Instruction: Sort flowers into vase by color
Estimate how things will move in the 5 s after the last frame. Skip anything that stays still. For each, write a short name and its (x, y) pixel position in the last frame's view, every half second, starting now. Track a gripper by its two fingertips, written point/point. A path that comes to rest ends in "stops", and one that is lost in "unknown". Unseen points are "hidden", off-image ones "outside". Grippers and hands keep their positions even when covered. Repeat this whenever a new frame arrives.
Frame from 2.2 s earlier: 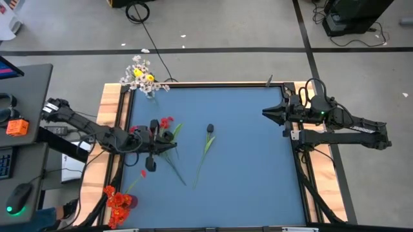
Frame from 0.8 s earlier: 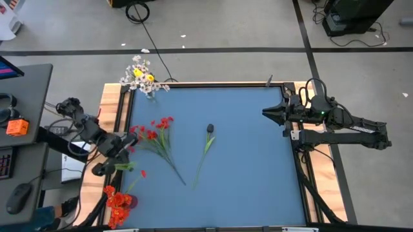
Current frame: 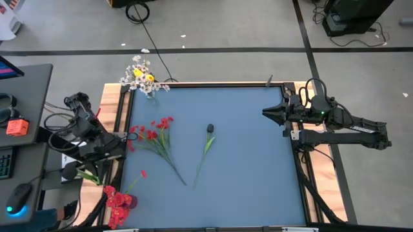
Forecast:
black tulip: (85, 177) (83, 188) (83, 191) (82, 193) (86, 193) (94, 188) (103, 183) (108, 181) (110, 182) stops
robot's left gripper: (99, 185)/(99, 185) (99, 195)/(99, 195) (101, 196)/(101, 197) (99, 198)/(99, 198) (103, 198)/(102, 199) (107, 199)/(99, 201) (111, 197)/(101, 201) (111, 187)/(101, 192) (116, 187)/(105, 193) (119, 185)/(104, 193) (122, 173)/(112, 182)

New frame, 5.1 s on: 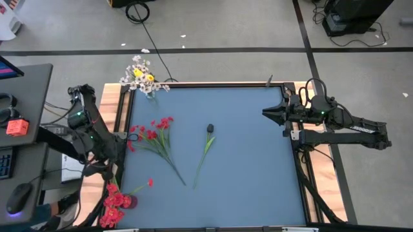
red flower bunch with long stem: (158, 144) (158, 144) (158, 144) (158, 144) (158, 144) (158, 145) (159, 145) (166, 147) (171, 148) (177, 142) (178, 137)
robot's left gripper: (124, 171)/(116, 179) (134, 146)/(135, 152) (140, 133)/(144, 135) (153, 139)/(158, 140) (166, 155)/(172, 153) (164, 160)/(171, 158) (164, 161)/(170, 159) (170, 162)/(170, 162) (173, 166)/(173, 166) (176, 159)/(176, 159) (173, 156)/(173, 156)

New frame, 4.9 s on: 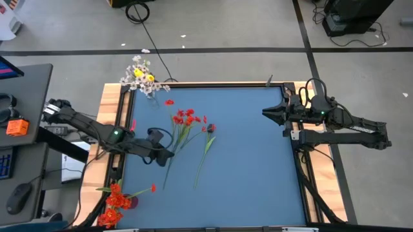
black tulip: (117, 184) (117, 184) (116, 185) (115, 185) (112, 185) (107, 184) (107, 185) (107, 186) (107, 186) (106, 189) (105, 192)
red flower bunch with long stem: (183, 133) (161, 155) (130, 162) (98, 170) (90, 169) (93, 162) (92, 168) (91, 173) (90, 177) (90, 182) (90, 187)
robot's left gripper: (174, 155)/(174, 155) (153, 169)/(153, 169) (131, 171)/(131, 171) (117, 176)/(117, 176) (121, 159)/(121, 159) (112, 162)/(112, 162) (106, 179)/(105, 179) (109, 183)/(109, 183) (108, 190)/(108, 190) (110, 192)/(110, 193) (109, 196)/(107, 196)

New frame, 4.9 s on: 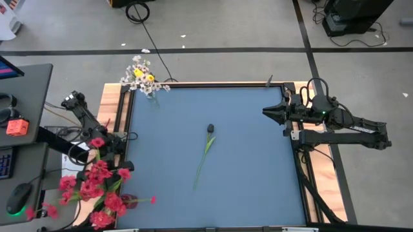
red flower bunch with long stem: (88, 186) (100, 187) (100, 188) (106, 185) (109, 182) (109, 180) (111, 174) (118, 170) (115, 176) stops
robot's left gripper: (108, 196)/(107, 196) (115, 195)/(106, 197) (111, 192)/(99, 194) (111, 185)/(99, 189) (121, 165)/(111, 172) (112, 168)/(100, 174) (117, 152)/(108, 159) (103, 169)/(91, 174) (105, 174)/(93, 179) (96, 178)/(83, 182) (98, 180)/(85, 183)

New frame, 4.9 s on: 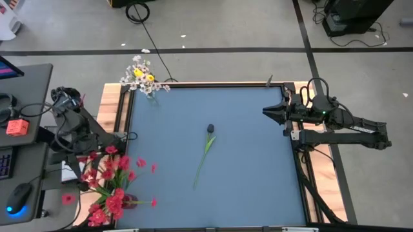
robot's left gripper: (95, 180)/(82, 183) (101, 184)/(88, 188) (98, 187)/(86, 190) (90, 191)/(73, 195) (71, 194)/(41, 193) (53, 189)/(17, 184) (105, 165)/(73, 181) (184, 126)/(184, 142) (199, 122)/(209, 130) (197, 133)/(209, 138) (199, 139)/(211, 144)

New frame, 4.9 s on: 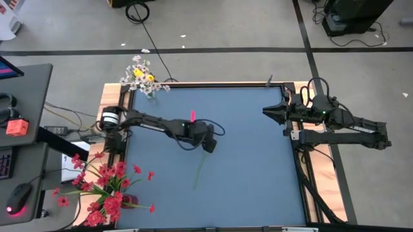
black tulip: (206, 151) (206, 151) (200, 150) (195, 150) (198, 143) (201, 131) (158, 137) (117, 142) (116, 143) (115, 146) (114, 149)
robot's left gripper: (198, 138)/(210, 143) (200, 143)/(211, 148) (198, 147)/(202, 150) (195, 147)/(198, 149) (199, 147)/(199, 147) (196, 137)/(196, 138) (159, 151)/(159, 151) (121, 135)/(121, 135) (125, 147)/(125, 147) (118, 157)/(118, 157) (117, 156)/(117, 156)

